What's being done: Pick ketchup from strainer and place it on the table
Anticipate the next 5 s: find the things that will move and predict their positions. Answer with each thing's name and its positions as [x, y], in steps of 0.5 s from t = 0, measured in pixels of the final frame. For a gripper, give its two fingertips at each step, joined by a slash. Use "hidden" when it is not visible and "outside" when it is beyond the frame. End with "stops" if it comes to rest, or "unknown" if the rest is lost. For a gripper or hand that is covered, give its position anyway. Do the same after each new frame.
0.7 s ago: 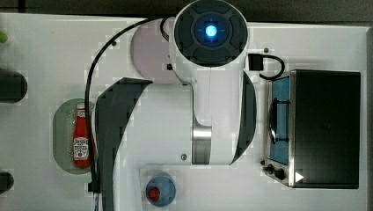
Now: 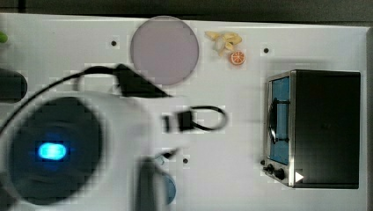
red ketchup bottle: hidden [83, 138] [83, 138] [83, 138] [83, 137] [83, 137] [81, 137] [68, 136] [43, 124] hidden hidden
gripper: [168, 138]/[131, 113] [93, 139]/[59, 131] [60, 150]/[26, 149] [75, 151]/[46, 150] [87, 153]/[61, 150] [93, 146]/[71, 143] [88, 146]/[70, 144] [75, 150]/[57, 147] [42, 140]/[19, 134] [83, 101]/[61, 91] [172, 75]/[153, 64]

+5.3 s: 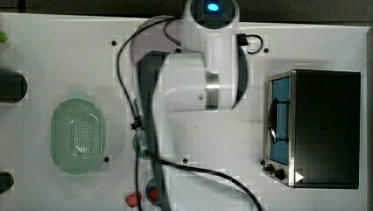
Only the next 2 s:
gripper: [209, 83]/[190, 72] [218, 94]/[200, 84] [206, 114]/[189, 106] [204, 121]/[185, 111] [214, 121]/[192, 110]

